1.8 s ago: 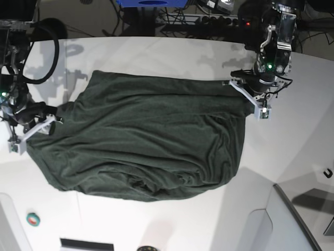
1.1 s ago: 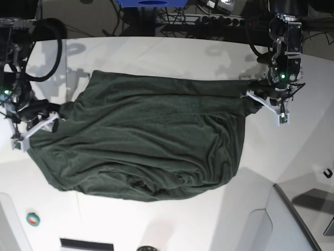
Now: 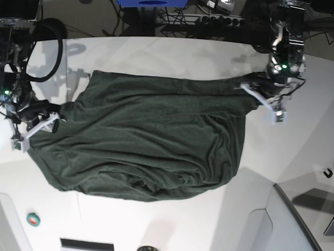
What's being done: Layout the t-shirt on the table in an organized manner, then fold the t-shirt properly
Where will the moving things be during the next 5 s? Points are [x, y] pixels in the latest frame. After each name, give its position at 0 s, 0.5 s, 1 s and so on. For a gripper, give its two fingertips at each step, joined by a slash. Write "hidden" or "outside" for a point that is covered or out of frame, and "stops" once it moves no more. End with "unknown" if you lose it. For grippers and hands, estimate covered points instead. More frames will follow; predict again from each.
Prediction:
robot's left gripper: [260, 101]/[260, 101] [260, 85]/[251, 86] [245, 114]/[244, 114] [189, 183]/[189, 183] [155, 230]/[154, 230] [175, 202]/[163, 203] [235, 137]/[224, 138] [263, 98]/[252, 99] [257, 76]/[231, 78] [261, 87]/[239, 96] [255, 90]/[255, 91]
robot's right gripper: [58, 132]/[43, 128] [59, 132]/[43, 128] [58, 132]/[42, 128] [58, 134]/[42, 129] [59, 119]/[44, 116] [82, 102]/[67, 97] [81, 101]/[70, 93] [91, 112]/[81, 104] [87, 103]/[87, 102] stops

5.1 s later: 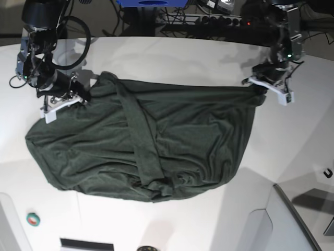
dark green t-shirt: [145, 138] [145, 135] [145, 129] [146, 128] [147, 127] [148, 125] [146, 126] [145, 126] stops
robot's left gripper: [262, 90]/[261, 90] [267, 97]/[267, 97] [269, 74]/[268, 74] [294, 72]/[272, 68] [285, 44]/[268, 53] [279, 58]/[263, 66] [273, 65]/[260, 75] [256, 76]/[254, 78] [248, 72]/[247, 72] stops
robot's right gripper: [88, 101]/[87, 101] [92, 91]/[92, 90] [91, 83]/[90, 83] [91, 83]/[90, 82] [92, 80]/[91, 80] [92, 80]/[91, 80] [92, 81]/[91, 81] [92, 81]/[91, 81] [86, 82]/[85, 81] [76, 85]/[66, 74] [65, 100]/[58, 88]

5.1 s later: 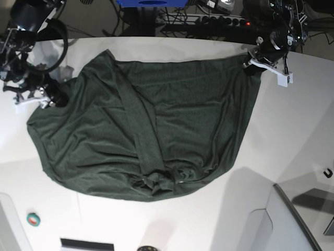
dark green t-shirt: [144, 124] [144, 124] [144, 124] [145, 123] [141, 125] [135, 167] [133, 212] [132, 187] [130, 146] [127, 181] [123, 230]
robot's left gripper: [248, 72]/[248, 72] [248, 72]/[248, 72] [248, 73]/[248, 73] [250, 70]/[249, 71] [262, 92]/[261, 92] [236, 143]/[236, 143] outside [237, 167]/[236, 167] [244, 105]/[244, 105] [242, 144]/[241, 144] outside
robot's right gripper: [69, 101]/[61, 89] [77, 102]/[69, 92] [78, 102]/[70, 92] [85, 85]/[85, 84] [68, 84]/[68, 83] [57, 152]/[56, 151] outside [31, 169]/[31, 169] [47, 99]/[47, 99] [39, 144]/[39, 143] outside

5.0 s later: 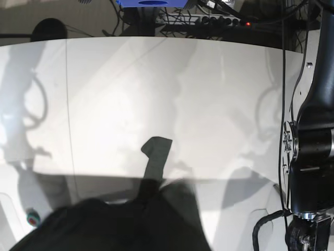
dark green t-shirt: [123, 230] [124, 176] [125, 149] [128, 141] [131, 134] [133, 130] stops
robot's left gripper: outside [241, 151]/[241, 151] [248, 93]/[247, 93] [247, 85]/[246, 85] [257, 73]/[243, 68] [286, 93]/[268, 90] [262, 94]/[262, 94] [258, 118]/[258, 118] [237, 119]/[237, 119] [236, 130]/[236, 130] [245, 140]/[245, 140]
robot's right gripper: outside [23, 155]/[22, 154] [45, 107]/[44, 106] [46, 98]/[43, 96] [41, 89]/[31, 78] [23, 102]/[18, 96] [28, 94]/[28, 93] [26, 93]/[25, 93] [26, 93]/[26, 93] [27, 94]/[26, 94] [29, 113]/[29, 113]

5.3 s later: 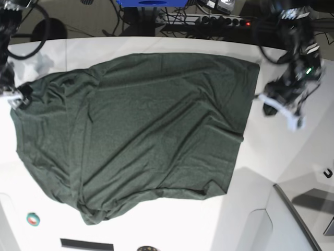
dark green t-shirt: [133, 130] [133, 130] [133, 130] [133, 130] [133, 130] [133, 130] [133, 130] [133, 130] [133, 127] [133, 125] [133, 123]
robot's left gripper: [266, 114]/[266, 114] [272, 66]/[255, 74] [257, 66]/[245, 71] [253, 69]/[243, 74] [246, 70]/[246, 70] [246, 69]/[245, 69] [246, 69]/[245, 69] [257, 74]/[257, 74] [257, 68]/[256, 68] [260, 67]/[260, 68] [257, 68]/[256, 68]
robot's right gripper: [28, 109]/[15, 94] [31, 91]/[20, 76] [30, 91]/[19, 76] [30, 92]/[19, 76] [34, 97]/[25, 81] [33, 92]/[30, 86] [33, 94]/[30, 88] [30, 91]/[30, 91] [26, 85]/[26, 84] [24, 79]/[24, 78] [25, 77]/[25, 77]

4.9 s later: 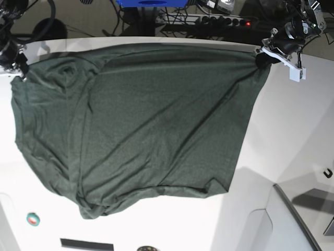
dark green t-shirt: [133, 123] [130, 124] [129, 130] [128, 137] stops
robot's left gripper: [260, 66]/[260, 66] [248, 83]/[247, 83] [246, 92]/[245, 92] [242, 102]/[242, 102] [245, 105]/[245, 105] [252, 105]/[244, 110] [289, 95]/[273, 104] [284, 84]/[266, 88] stops
robot's right gripper: [23, 77]/[23, 76] [22, 84]/[21, 84] [21, 101]/[21, 101] [23, 108]/[23, 108] [23, 105]/[22, 105] [19, 126]/[14, 114] [76, 84]/[68, 75] [99, 77]/[91, 69] [95, 78]/[93, 75] [95, 86]/[94, 86] [97, 113]/[97, 113]

